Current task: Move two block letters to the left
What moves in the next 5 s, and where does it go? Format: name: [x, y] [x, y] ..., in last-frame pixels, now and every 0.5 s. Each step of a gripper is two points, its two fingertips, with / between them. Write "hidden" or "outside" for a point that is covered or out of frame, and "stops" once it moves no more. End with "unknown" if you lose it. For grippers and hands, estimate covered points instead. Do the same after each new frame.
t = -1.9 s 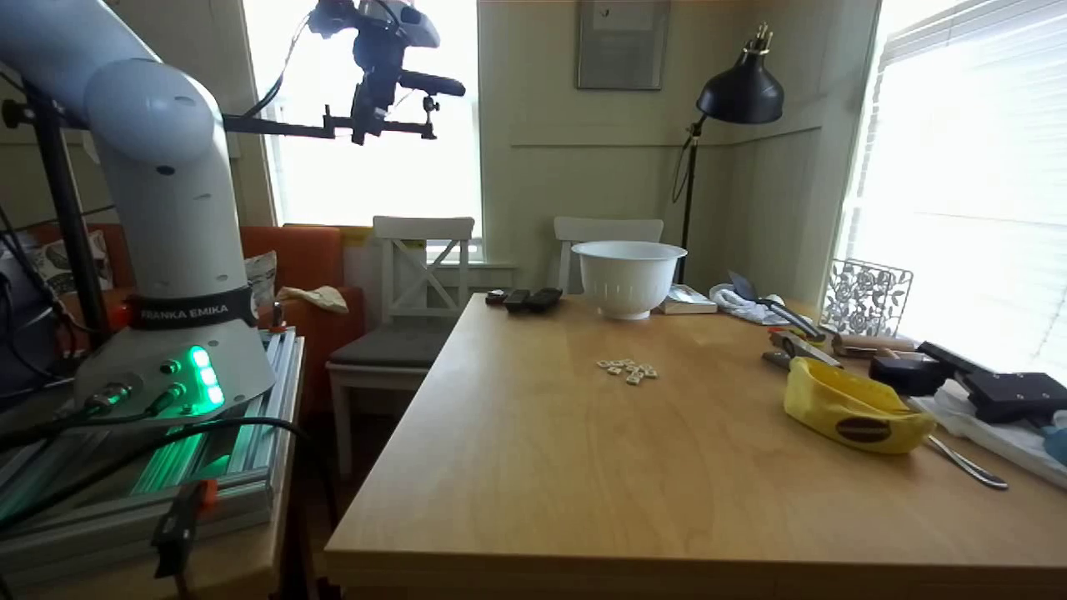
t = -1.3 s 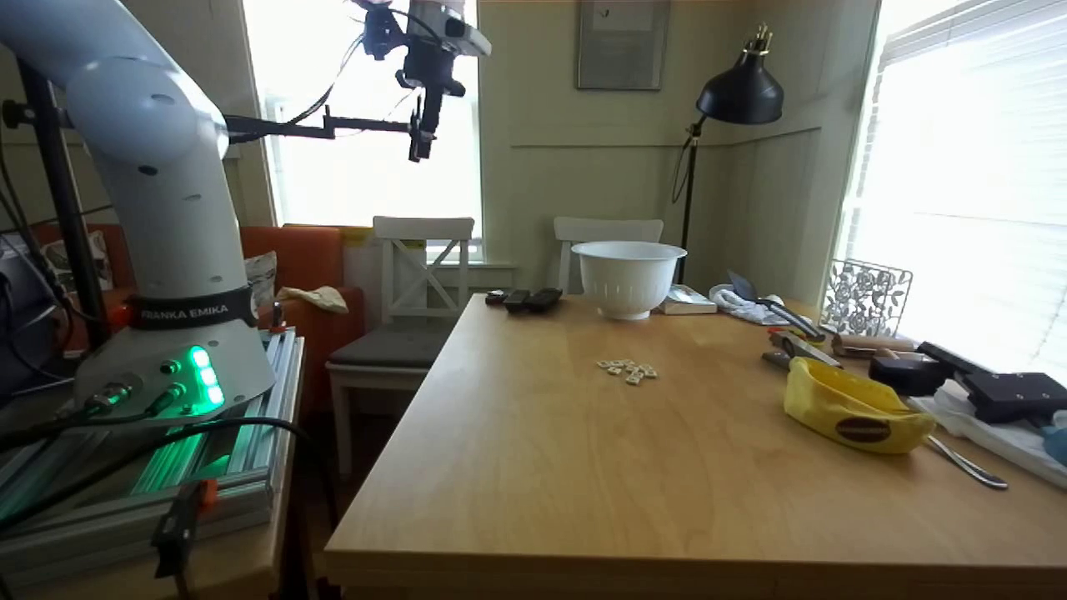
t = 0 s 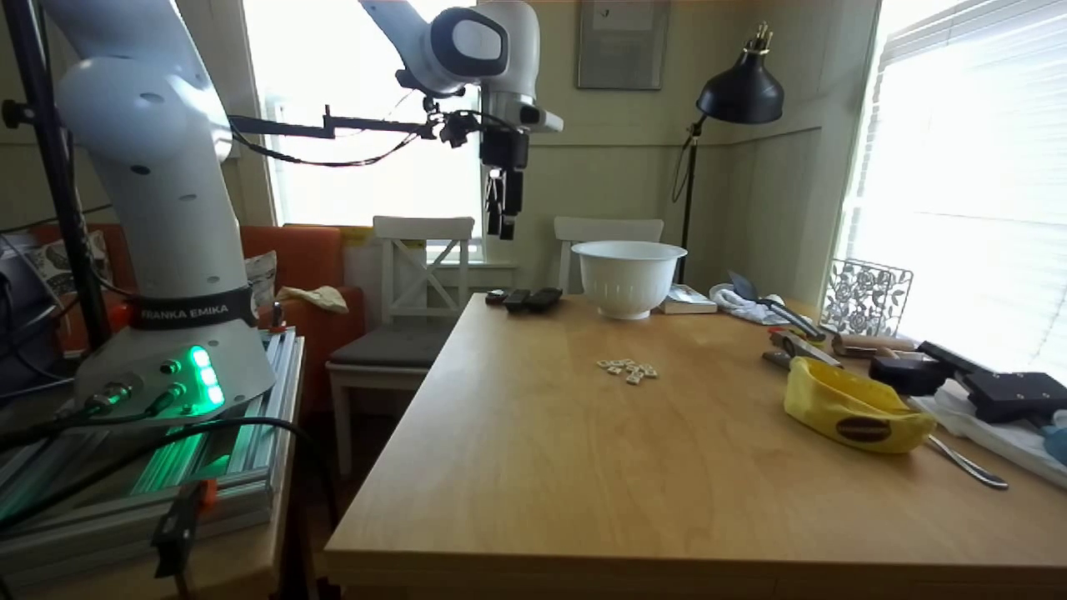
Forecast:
gripper: [509, 239]/[498, 235] [517, 247]/[507, 241] [552, 275]/[540, 265] [575, 308]/[562, 297] [587, 329]/[581, 324] [599, 343]/[599, 343] [602, 355]/[602, 355] [601, 360]/[601, 360] [599, 358]/[598, 358] [596, 355]/[595, 355] [598, 347]/[598, 347]

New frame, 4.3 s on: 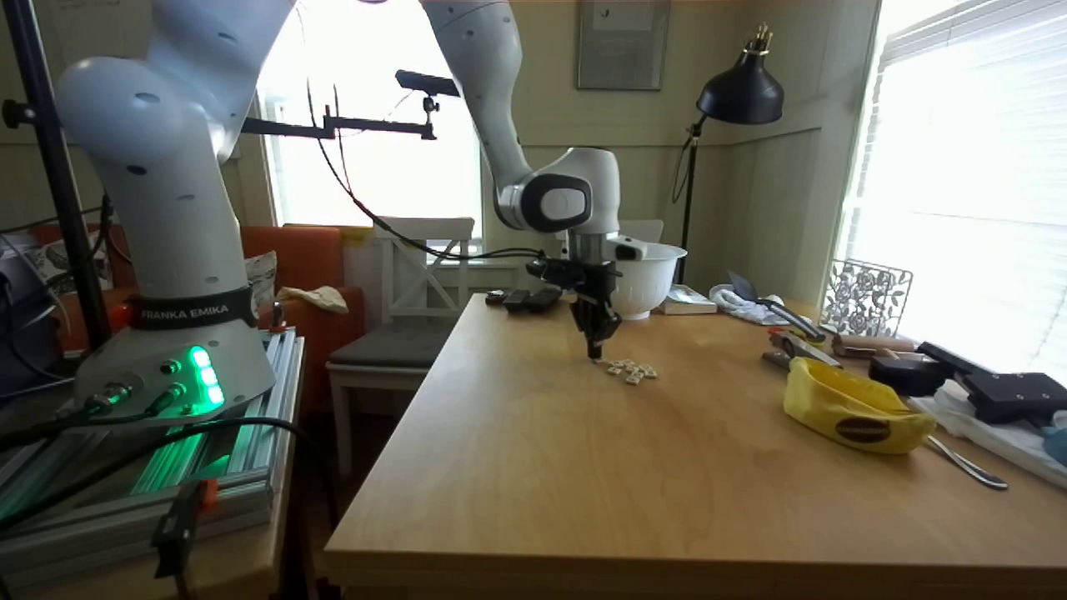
gripper: [596, 356]/[596, 355] [596, 352]/[596, 352] [606, 337]/[605, 337] [612, 343]/[612, 343] [614, 351]/[614, 350] [616, 352]/[615, 352] [614, 354]/[614, 354] [617, 359]/[616, 359] stops

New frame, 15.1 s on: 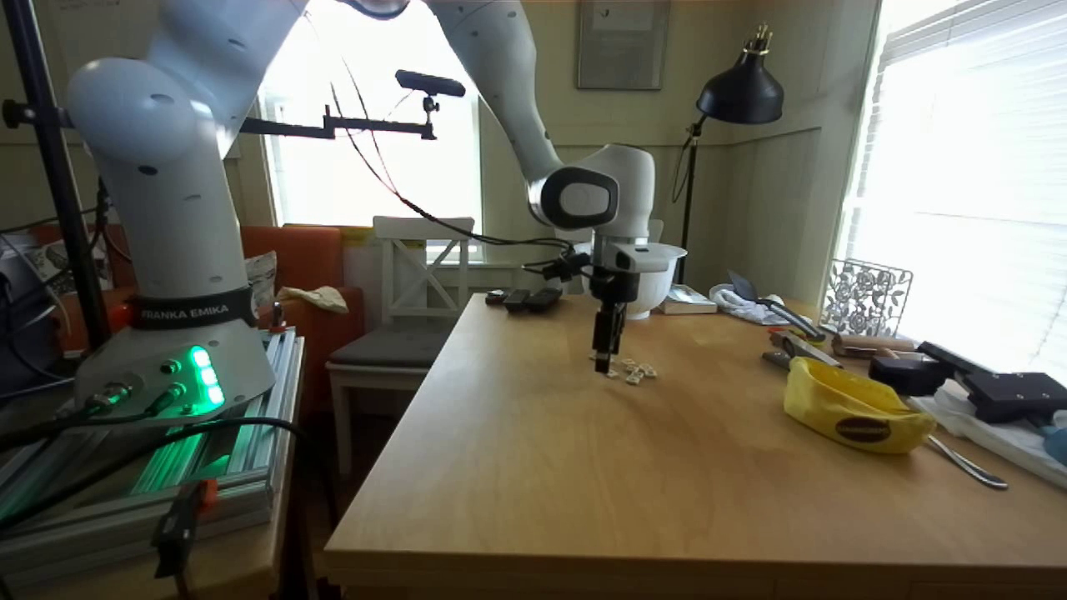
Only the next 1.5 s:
gripper: [603, 370]/[613, 353] [610, 365]/[610, 348] [615, 347]/[603, 332] [619, 329]/[599, 317]

